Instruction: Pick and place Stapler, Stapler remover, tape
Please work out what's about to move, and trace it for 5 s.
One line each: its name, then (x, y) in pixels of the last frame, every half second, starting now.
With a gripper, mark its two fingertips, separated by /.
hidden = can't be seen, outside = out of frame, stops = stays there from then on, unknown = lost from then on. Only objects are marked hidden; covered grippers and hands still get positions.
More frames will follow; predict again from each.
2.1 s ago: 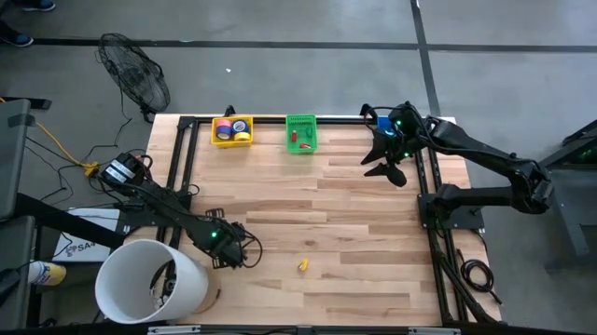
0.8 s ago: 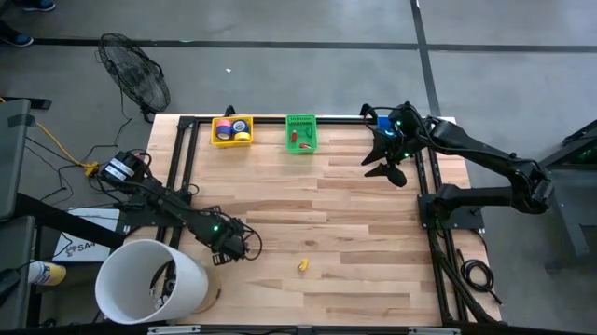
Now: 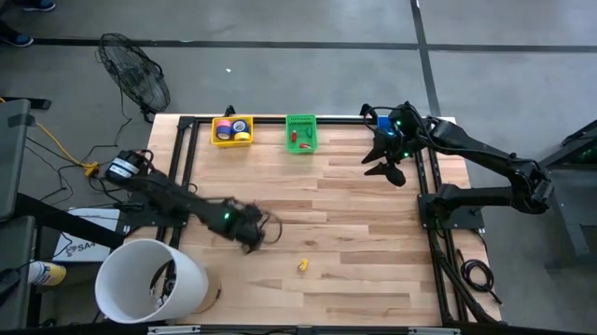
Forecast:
robot's left gripper: (248, 223)/(249, 226) (278, 172)/(281, 174) (281, 131)/(283, 132) (293, 130)/(296, 131) (296, 128)/(302, 129) (296, 132)/(302, 133) (293, 162)/(298, 164) (290, 200)/(296, 203) (286, 236)/(291, 240) (302, 241)/(307, 246) (301, 244)/(306, 249)

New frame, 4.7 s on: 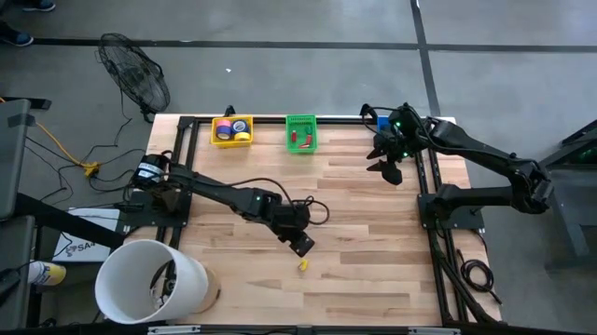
robot's left gripper: (301, 241)/(306, 246) (300, 246)/(305, 252) (299, 246)/(306, 257) (299, 250)/(306, 261) (301, 245)/(309, 258) (302, 248)/(309, 261) (304, 259)/(312, 271) (299, 257)/(305, 270) (296, 254)/(300, 268) (298, 255)/(299, 264) (298, 256)/(298, 260)

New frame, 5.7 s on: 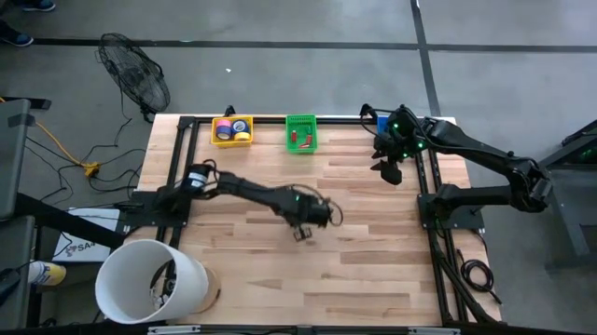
robot's left gripper: (294, 211)/(296, 214) (303, 163)/(305, 165) (292, 134)/(295, 136) (296, 136)/(299, 137) (297, 133)/(309, 139) (302, 121)/(312, 130) (297, 107)/(305, 121) (274, 117)/(283, 130) (233, 138)/(240, 147) (212, 148)/(218, 155) (217, 150)/(223, 156)
robot's right gripper: (370, 169)/(371, 159) (371, 168)/(372, 158) (371, 168)/(372, 158) (370, 164)/(372, 155) (370, 165)/(373, 156) (366, 160)/(370, 152) (356, 146)/(361, 141) (370, 144)/(374, 136) (375, 143)/(375, 134) (384, 156)/(384, 147) (392, 156)/(393, 147)

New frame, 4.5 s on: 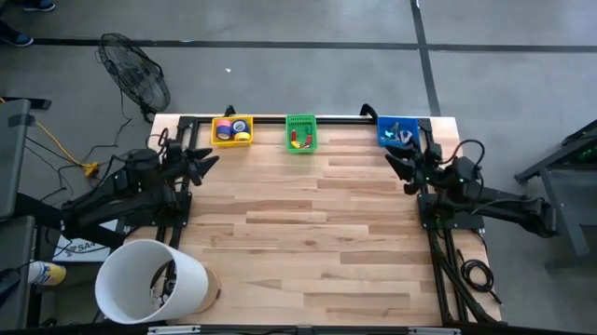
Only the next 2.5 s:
robot's left gripper: (212, 148)/(218, 155) (217, 150)/(223, 156) (224, 151)/(230, 157) (226, 153)/(232, 159) (230, 157)/(235, 168) (230, 156)/(236, 168)
robot's right gripper: (384, 156)/(384, 147) (392, 156)/(393, 147) (383, 162)/(384, 153) (375, 174)/(377, 165) stops

